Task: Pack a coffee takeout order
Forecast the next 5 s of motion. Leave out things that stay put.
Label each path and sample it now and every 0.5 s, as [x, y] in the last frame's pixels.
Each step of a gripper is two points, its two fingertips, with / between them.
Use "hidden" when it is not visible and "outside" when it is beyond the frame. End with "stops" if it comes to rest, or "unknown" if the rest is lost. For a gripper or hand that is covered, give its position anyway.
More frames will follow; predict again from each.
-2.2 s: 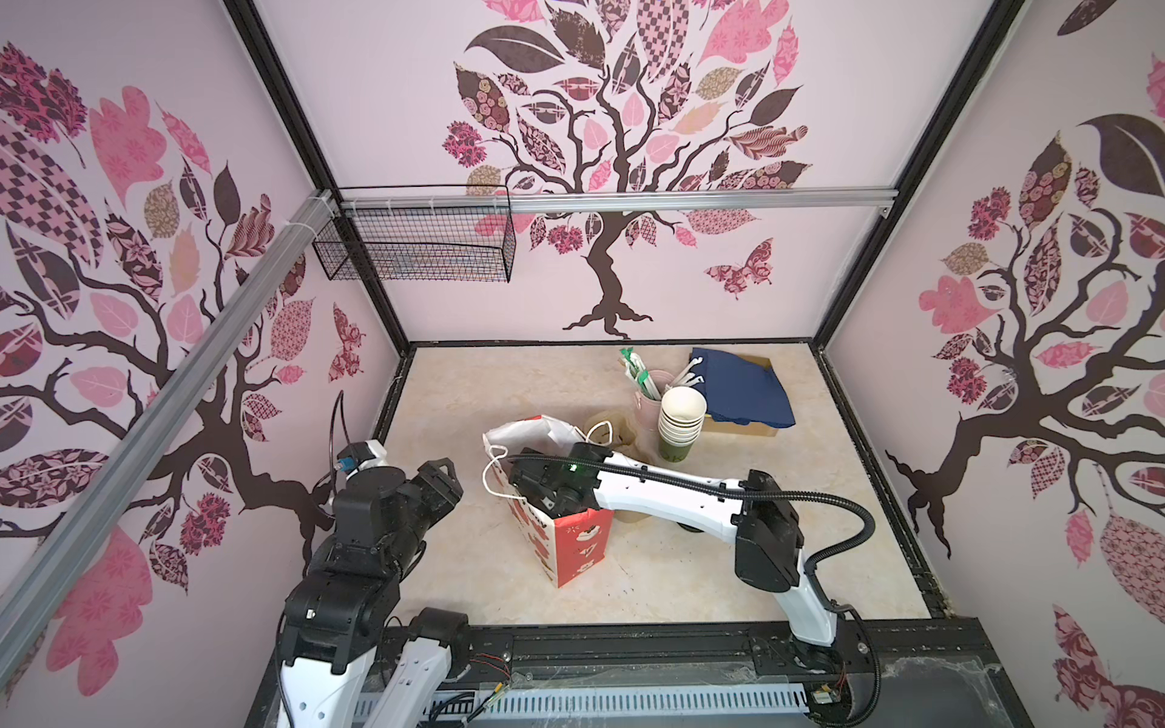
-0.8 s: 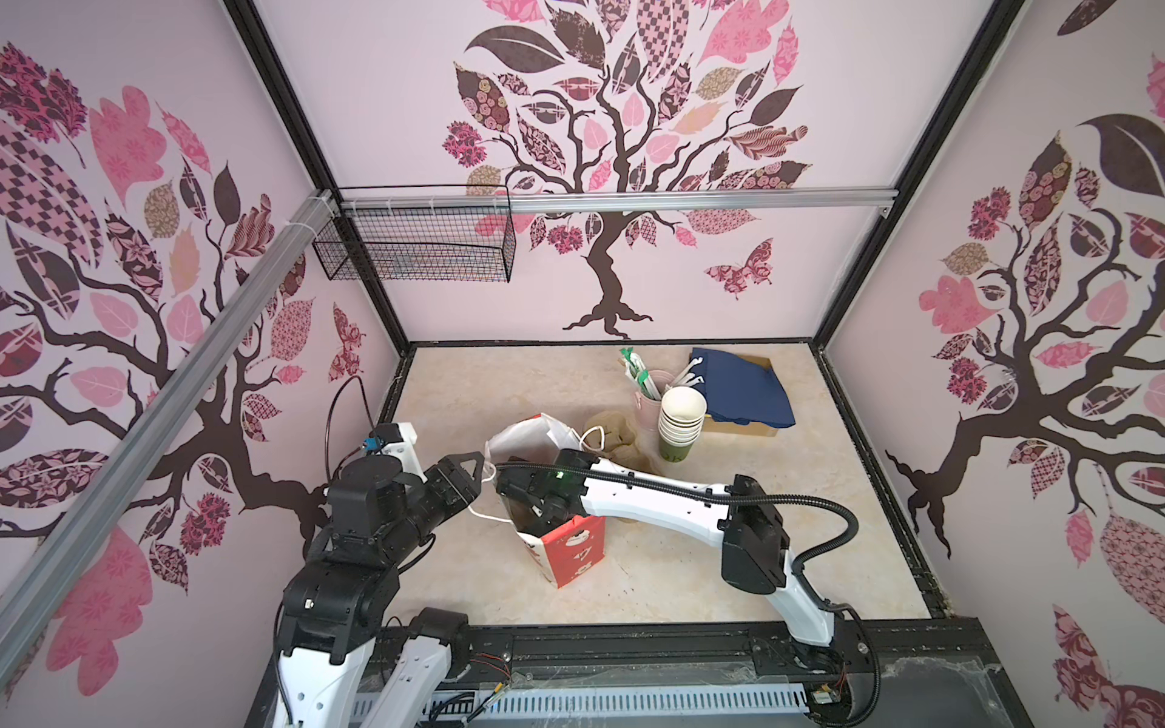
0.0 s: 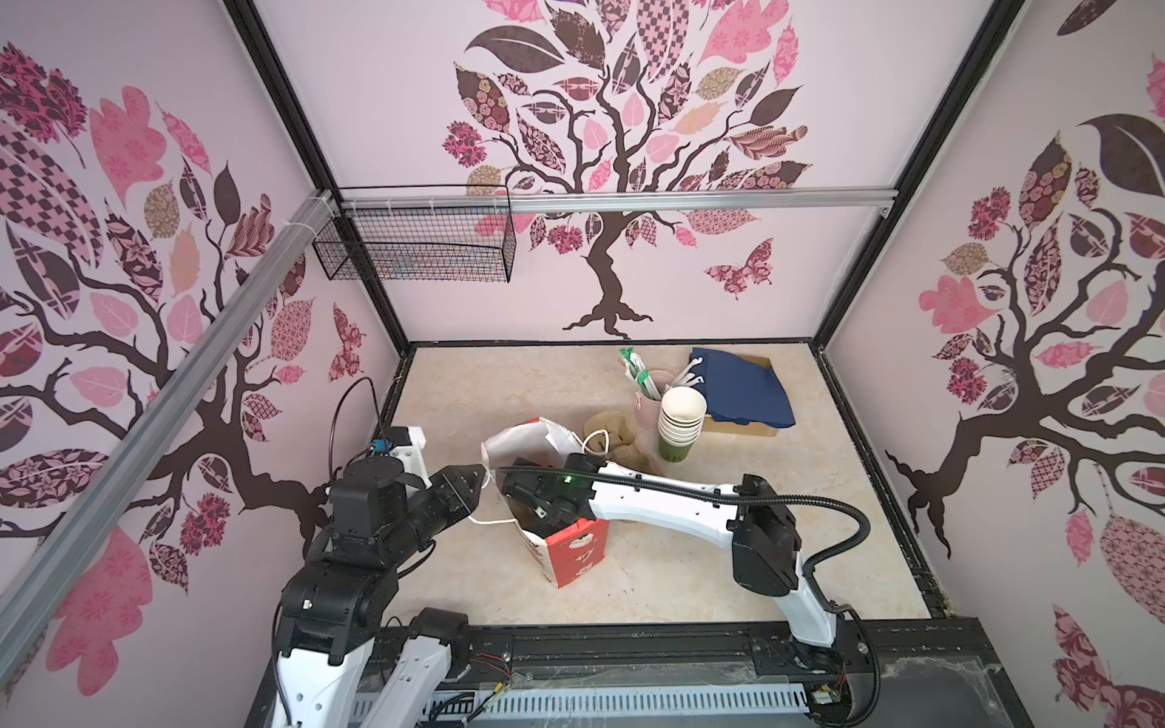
robot's left gripper: [476, 474]/[485, 468] [476, 473]/[477, 473] [479, 476]/[481, 475] [486, 472]/[487, 472] [486, 472]/[487, 472] [485, 474]/[488, 472] [481, 482]/[498, 471] [494, 479]/[499, 476] [496, 479]/[499, 477] stops
robot's right gripper: [542, 550]/[571, 522] [540, 549]/[569, 521] [537, 549]/[567, 518] [533, 545]/[567, 511] [534, 541]/[569, 506] [535, 538]/[570, 504] [536, 537]/[571, 503] [535, 535]/[570, 501] [533, 525]/[570, 492] [528, 514]/[567, 482] [523, 501]/[565, 470]

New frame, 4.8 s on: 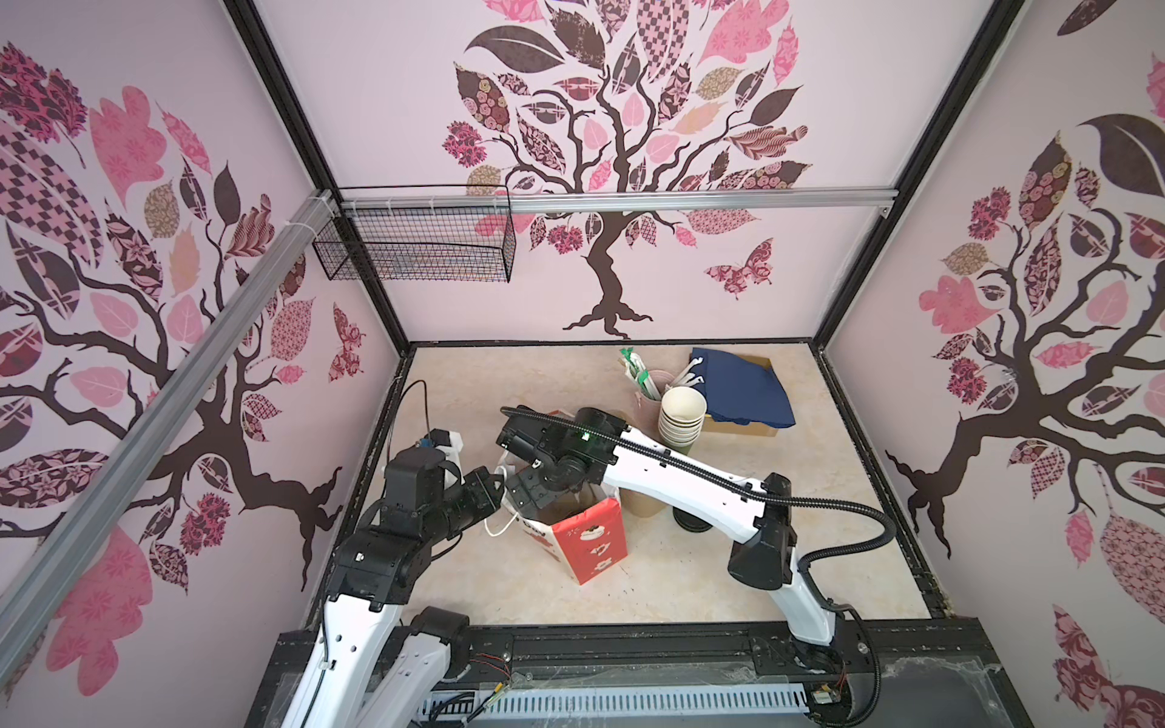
red and white paper bag: [568, 499] [561, 495] [559, 497] [559, 497] [559, 497] [553, 490] [553, 493] [552, 497] [550, 501] [544, 489] [537, 473]
brown pulp cup carrier: [568, 510] [562, 506] [561, 506] [561, 506] [559, 506] [550, 500] [550, 504] [548, 508] [546, 512] [540, 496] [531, 475]
coffee cup with black lid: hidden hidden [572, 528] [572, 528] [572, 528] [564, 521] [562, 526] [561, 530] [559, 534] [552, 523] [542, 508]
robot's right gripper: [519, 496]/[561, 466] [519, 494]/[561, 465] [511, 473]/[555, 445] [530, 431]/[577, 407] [579, 457]/[610, 442] [567, 457]/[599, 442] [566, 450]/[598, 436] [582, 456]/[593, 451] [575, 462]/[576, 461] [573, 453]/[574, 453] [561, 457]/[562, 457]

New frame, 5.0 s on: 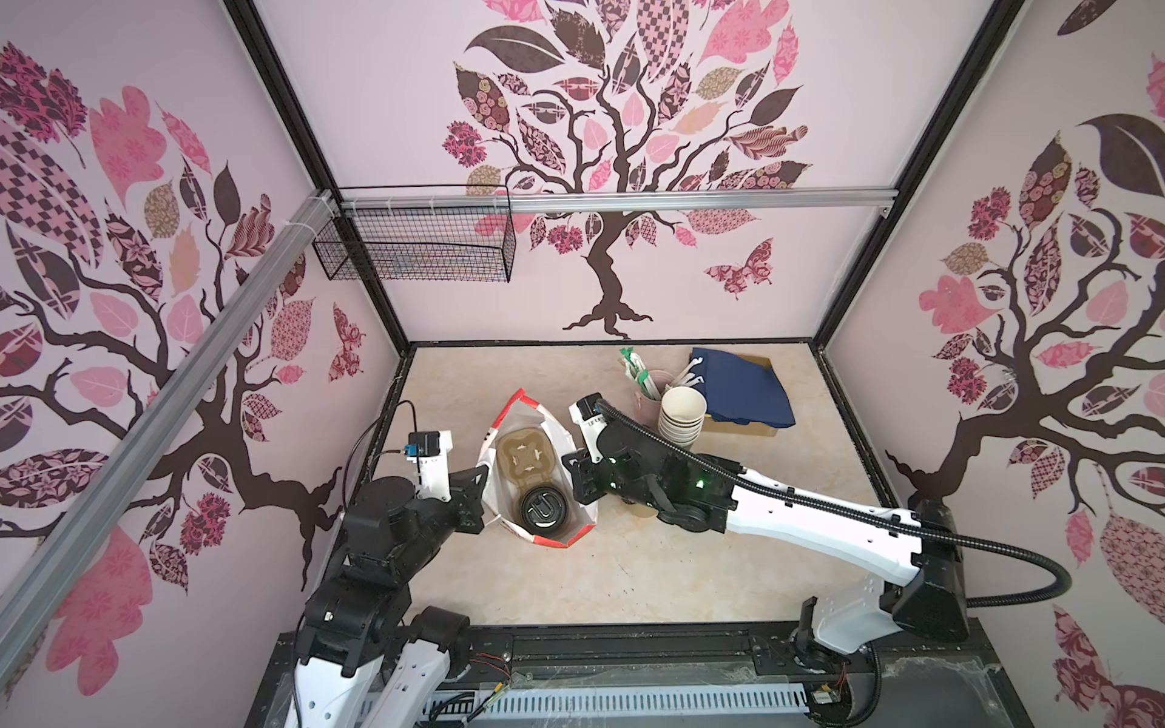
red and white paper bag: [537, 473] [537, 473] [542, 471] [548, 493] [559, 499] stops
brown pulp cup carrier: [531, 475] [531, 471] [553, 473] [555, 508] stops
coffee cup with black lid: [542, 508] [542, 502] [562, 502] [562, 537] [572, 535] stops
robot's left gripper: [488, 469]/[489, 469] [490, 473]/[491, 473] [491, 464]/[492, 464] [499, 475]/[500, 474] [493, 483]/[512, 475] [486, 482]/[516, 469] [436, 472]/[479, 454] [401, 411]/[446, 394] [413, 403]/[456, 385] [418, 401]/[459, 384] [420, 385]/[459, 366]
robot's right gripper: [561, 457]/[562, 457] [559, 456]/[560, 455] [556, 448]/[557, 448] [562, 468]/[563, 468] [566, 467]/[578, 463] [552, 464]/[599, 451] [564, 441]/[612, 426] [642, 360]/[693, 354] [701, 350]/[726, 358] [689, 344]/[712, 350] [689, 356]/[710, 361]

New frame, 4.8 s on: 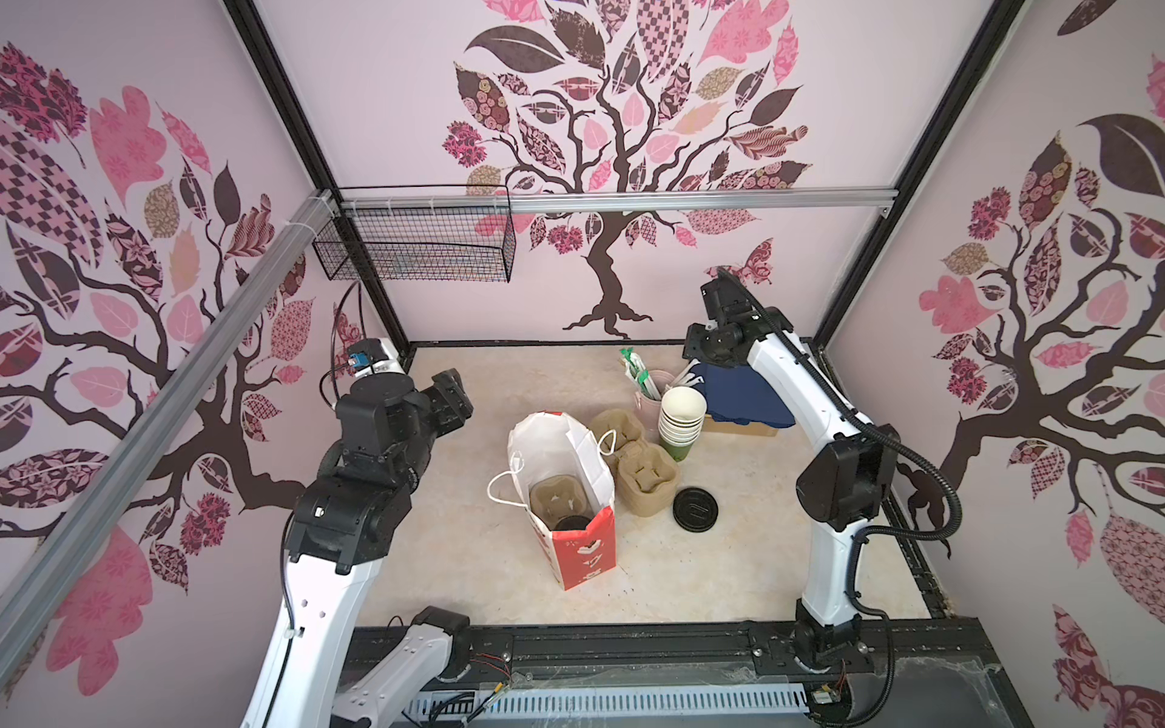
white wrapped straw: [675, 388] [675, 388] [675, 388] [674, 388] [671, 384] [674, 381] [686, 357] [698, 331] [628, 360] [591, 396] [573, 436]
robot's left gripper: [416, 391]/[456, 372] [422, 379]/[461, 360] [421, 375]/[459, 355] [421, 375]/[459, 355] [421, 375]/[459, 355] [422, 374]/[460, 354] [430, 374]/[467, 355] [440, 382]/[476, 364] [472, 415]/[504, 390] [473, 441]/[508, 416] [471, 456]/[511, 436]
robot's right gripper: [689, 344]/[713, 349] [688, 363]/[703, 367] [689, 356]/[697, 358] [688, 357]/[695, 358] [691, 356]/[692, 356] [698, 344]/[699, 344] [720, 321]/[721, 321] [739, 300]/[739, 300] [683, 313]/[684, 312] [617, 369]/[617, 369] [587, 402]/[587, 402]

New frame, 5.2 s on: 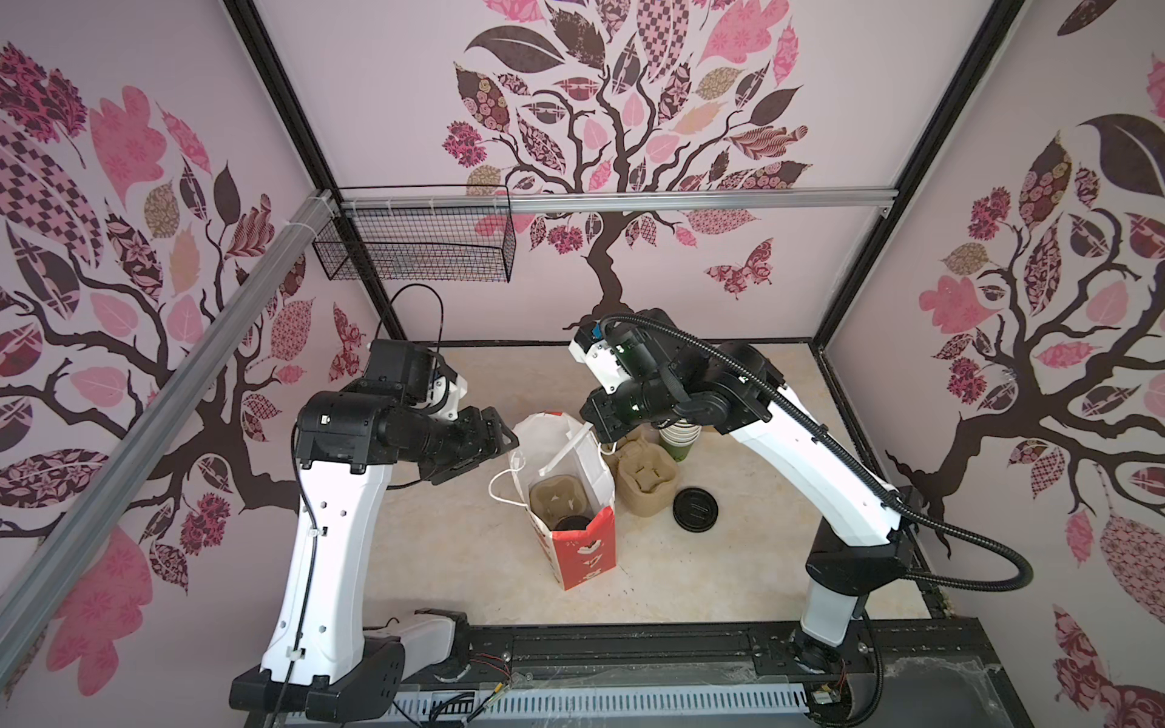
white wrapped straw: [568, 450] [558, 484] [553, 505] [553, 513] [558, 519] hidden hidden hidden hidden hidden hidden
robot's left gripper: [476, 461]/[514, 442] [496, 478]/[517, 465] [509, 469]/[511, 468] [511, 467]/[512, 467] [492, 464]/[499, 461] [471, 449]/[495, 438] [458, 415]/[483, 404] [456, 375]/[480, 362] [461, 365]/[483, 352] [470, 367]/[491, 354] [471, 366]/[492, 353]
robot's right gripper: [579, 413]/[579, 412] [566, 443]/[566, 442] [552, 467]/[553, 467] [542, 476]/[542, 475] [528, 477]/[545, 465] [523, 443]/[544, 431] [675, 368]/[699, 366] [736, 386]/[757, 392] [708, 369]/[726, 374] [703, 392]/[722, 394] [706, 399]/[718, 400]

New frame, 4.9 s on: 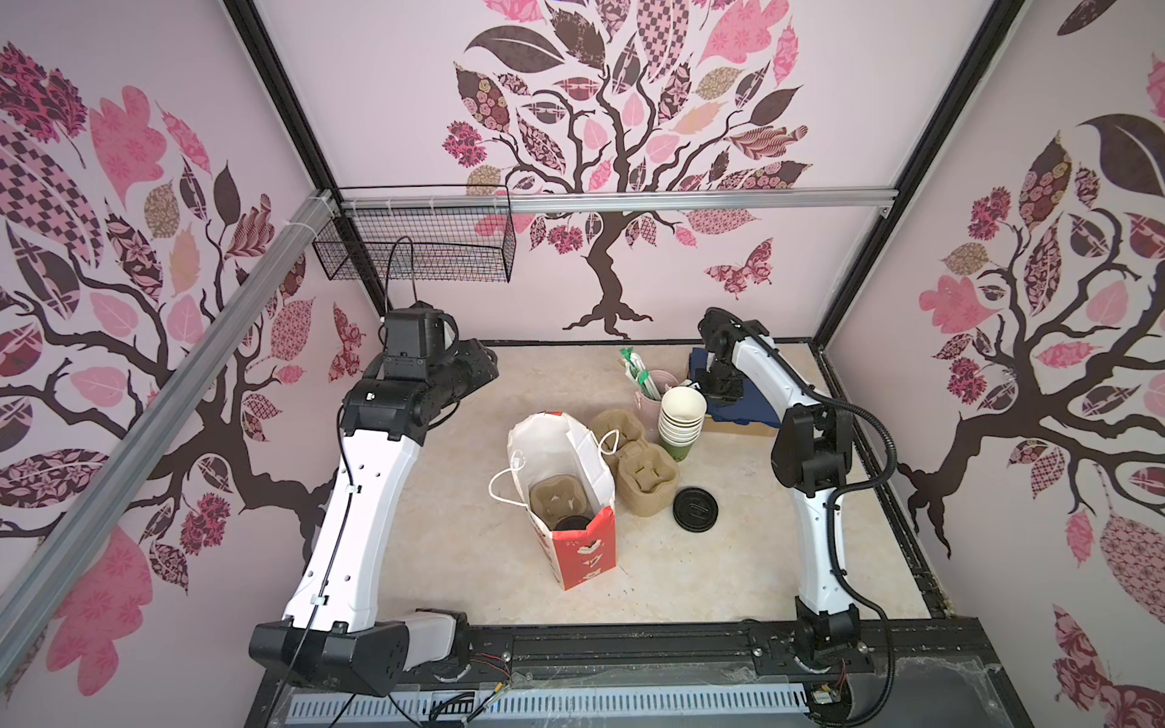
navy blue napkin: [743, 388] [743, 388] [744, 389] [746, 393] [746, 395] [746, 395] [746, 395] [746, 395] [747, 395] [754, 387] [777, 358]
robot's left gripper: [472, 368]/[493, 355] [469, 365]/[491, 352] [468, 362]/[489, 349] [467, 361]/[489, 348] [464, 359]/[486, 347] [464, 353]/[486, 341] [466, 354]/[488, 342] [467, 353]/[488, 341] stops
robot's right gripper: [703, 399]/[718, 400] [714, 397]/[715, 397] [719, 394]/[719, 394] [718, 407]/[725, 408] [739, 385]/[760, 397] [793, 399]/[807, 425] [794, 406]/[810, 424] [785, 411]/[793, 422] [788, 412]/[788, 412] [800, 392]/[800, 392] [814, 342]/[814, 342]

